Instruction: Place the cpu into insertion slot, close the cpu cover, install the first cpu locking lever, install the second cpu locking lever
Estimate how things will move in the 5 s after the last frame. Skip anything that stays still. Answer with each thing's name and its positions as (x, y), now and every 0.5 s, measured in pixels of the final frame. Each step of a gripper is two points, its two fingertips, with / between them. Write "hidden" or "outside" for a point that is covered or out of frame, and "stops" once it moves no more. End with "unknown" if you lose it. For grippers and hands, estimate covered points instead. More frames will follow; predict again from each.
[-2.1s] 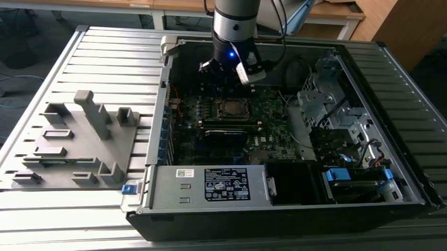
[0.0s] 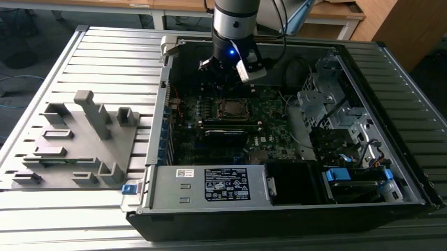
gripper: (227, 97)/(226, 97) (226, 97)/(226, 97) (224, 97)/(223, 97) (221, 97)/(221, 97) (221, 97)/(220, 97) (221, 97)/(220, 97) (221, 96)/(220, 96) (221, 96)/(220, 96) (221, 96)/(220, 96) (219, 96)/(218, 96) (217, 96)/(217, 96)

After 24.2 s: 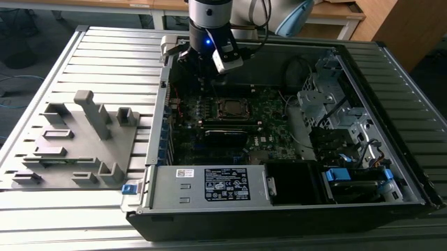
gripper: (209, 91)/(209, 91) (209, 91)/(209, 91) (209, 90)/(208, 90) (209, 89)/(208, 89) (208, 87)/(208, 87) (208, 84)/(208, 84) (208, 81)/(208, 81) stops

